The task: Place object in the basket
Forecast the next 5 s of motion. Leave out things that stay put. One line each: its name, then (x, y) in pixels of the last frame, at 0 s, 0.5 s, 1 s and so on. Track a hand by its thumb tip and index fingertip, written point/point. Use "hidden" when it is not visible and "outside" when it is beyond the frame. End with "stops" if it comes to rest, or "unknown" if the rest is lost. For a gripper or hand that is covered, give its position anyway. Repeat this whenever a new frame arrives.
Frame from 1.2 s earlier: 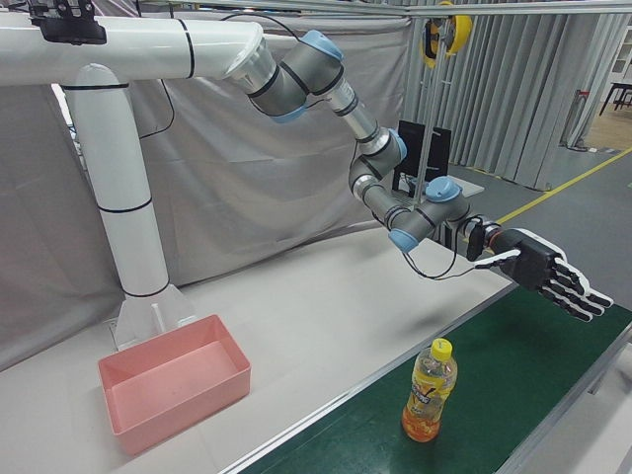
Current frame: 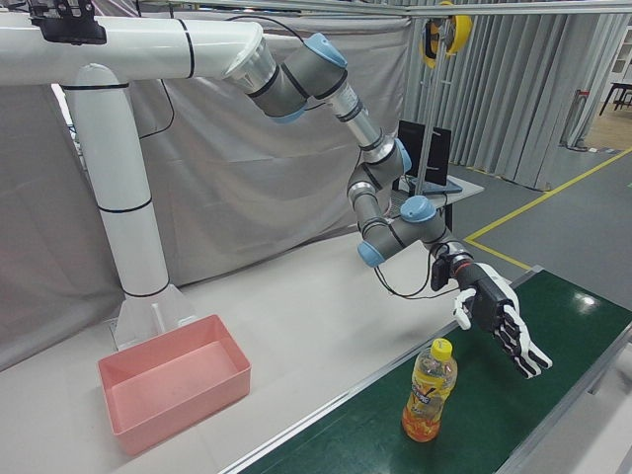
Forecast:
yellow-capped iced tea bottle: (429, 392) (429, 392) (429, 392) (428, 391) (428, 388) (400, 369) (331, 346) (222, 339) (201, 339) (192, 341) (187, 340)
five-fingered robot hand: (466, 327)/(551, 364) (433, 334)/(538, 387) (400, 341)/(524, 410) (383, 352)/(500, 419) (400, 370)/(451, 396) (378, 358)/(396, 367) (307, 330)/(315, 343) (201, 314)/(195, 339) (182, 312)/(170, 345) (175, 311)/(158, 353) (172, 309)/(150, 362)

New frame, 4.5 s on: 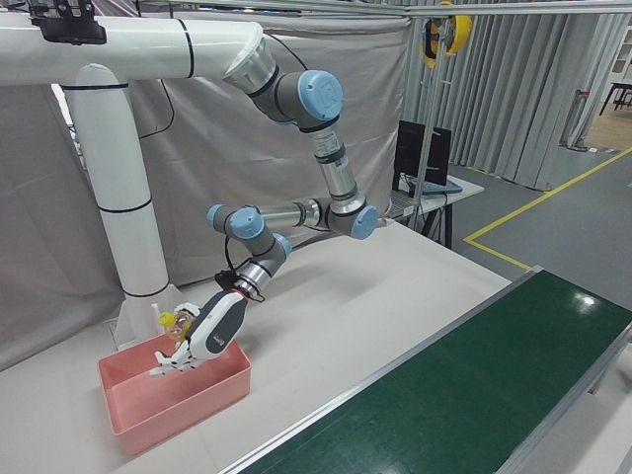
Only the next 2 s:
five-fingered robot hand: (175, 311)/(157, 354) (172, 308)/(149, 363) (169, 306)/(141, 372) (168, 305)/(141, 376) (166, 304)/(142, 378)

